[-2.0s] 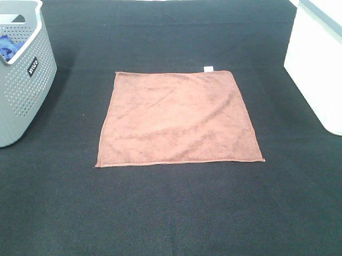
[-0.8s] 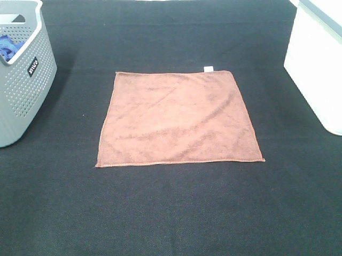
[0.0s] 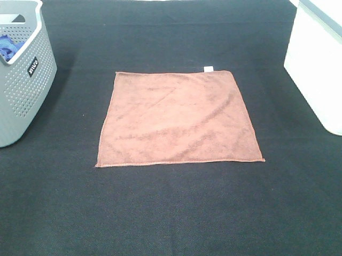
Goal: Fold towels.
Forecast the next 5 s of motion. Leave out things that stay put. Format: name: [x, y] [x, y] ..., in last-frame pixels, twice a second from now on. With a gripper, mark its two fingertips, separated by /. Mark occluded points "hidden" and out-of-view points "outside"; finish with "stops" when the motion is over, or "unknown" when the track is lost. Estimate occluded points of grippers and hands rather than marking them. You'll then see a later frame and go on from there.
left gripper: outside outside outside outside outside outside [71, 118]/[43, 141] [95, 113]/[73, 137] [109, 123]/[86, 143] [124, 130]/[100, 147] [145, 128]/[124, 143]
right gripper: outside outside outside outside outside outside [286, 107]/[324, 122] [268, 118]/[301, 132] [252, 127]/[280, 140] [239, 129]/[265, 141] [226, 129]/[248, 137]

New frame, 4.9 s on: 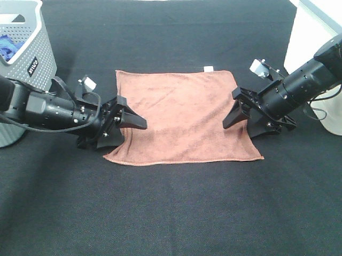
orange towel: [182, 119] [183, 120] [178, 136] [176, 148] [173, 120] [172, 107] [172, 110] [168, 109] [160, 106] [153, 103] [157, 102]
left gripper: [146, 126]/[123, 143] [133, 142]/[131, 144] [114, 162]/[112, 165] [107, 170]/[104, 173] [111, 115]/[109, 118] [117, 87]/[111, 90] [124, 89]/[108, 91] [121, 89]/[105, 91] [111, 87]/[103, 90] [109, 81]/[106, 84] [143, 72]/[140, 76]
right gripper: [224, 127]/[250, 137] [239, 139]/[242, 141] [249, 159]/[252, 161] [254, 163]/[257, 165] [241, 112]/[243, 114] [232, 87]/[242, 91] [228, 90]/[254, 99] [227, 92]/[260, 102] [228, 94]/[261, 103] stops

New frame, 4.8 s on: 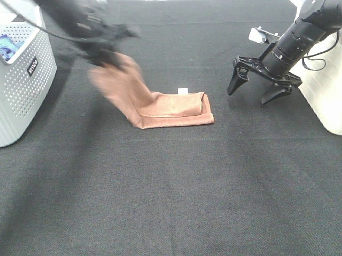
orange towel: [148, 99] [170, 106] [174, 107] [176, 108] stops
left gripper: [122, 65]/[119, 68] [175, 84]/[172, 87] [178, 64]/[163, 76] [175, 41]/[148, 62] [152, 27]/[130, 51] [153, 22]/[130, 43] [154, 18]/[130, 35] outside outside outside outside
right gripper: [229, 94]/[262, 104] [229, 96]/[262, 105] [212, 79]/[241, 94] [191, 63]/[216, 83] [153, 89]/[177, 109] [179, 83]/[205, 101] [206, 77]/[233, 92] outside outside outside outside

